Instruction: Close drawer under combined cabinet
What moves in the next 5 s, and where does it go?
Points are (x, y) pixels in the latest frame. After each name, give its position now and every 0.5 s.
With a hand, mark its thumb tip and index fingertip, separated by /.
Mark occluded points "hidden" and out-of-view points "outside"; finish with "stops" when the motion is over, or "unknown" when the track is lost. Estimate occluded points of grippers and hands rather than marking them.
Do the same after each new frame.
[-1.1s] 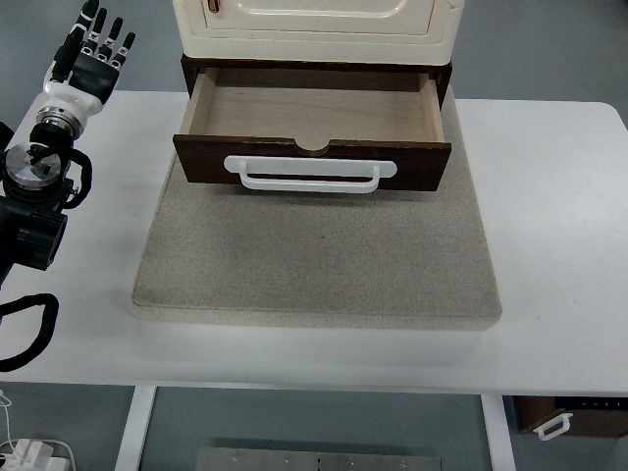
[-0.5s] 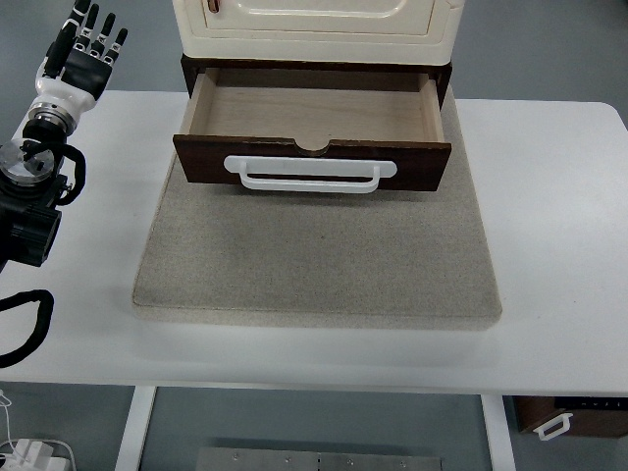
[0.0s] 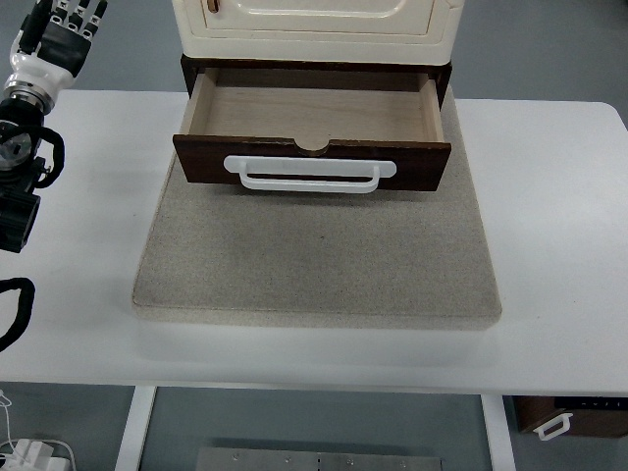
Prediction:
dark wooden drawer with white handle: (312, 132) (312, 132) (312, 132) (312, 132) (312, 132) (312, 132) (312, 132) (312, 132) (312, 132) (312, 125) (313, 112)
black and white robot hand: (45, 1)/(65, 0) outside outside outside outside (385, 324)/(472, 241) (344, 355)/(420, 292) (323, 334)/(387, 277) (316, 304)/(371, 249) (315, 278)/(361, 221) (314, 246)/(350, 189)

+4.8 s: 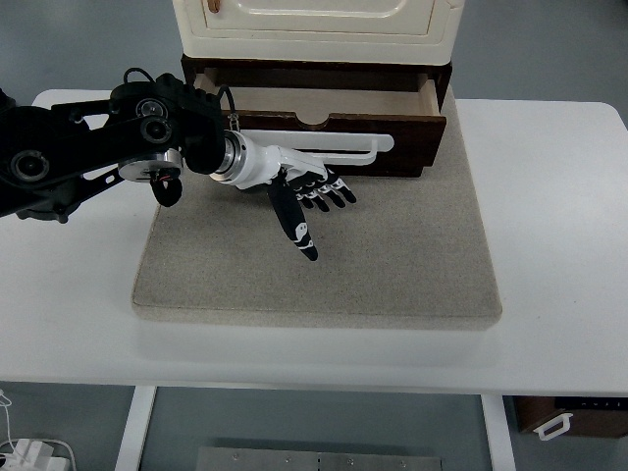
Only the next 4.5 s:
dark wooden drawer with white handle: (313, 117) (313, 106) (314, 94) stops
black and white robot hand: (314, 259)/(354, 201) (315, 228)/(344, 173) (315, 198)/(333, 145) (329, 213)/(357, 153) (370, 193)/(415, 125) outside outside outside outside (86, 31)/(101, 1)

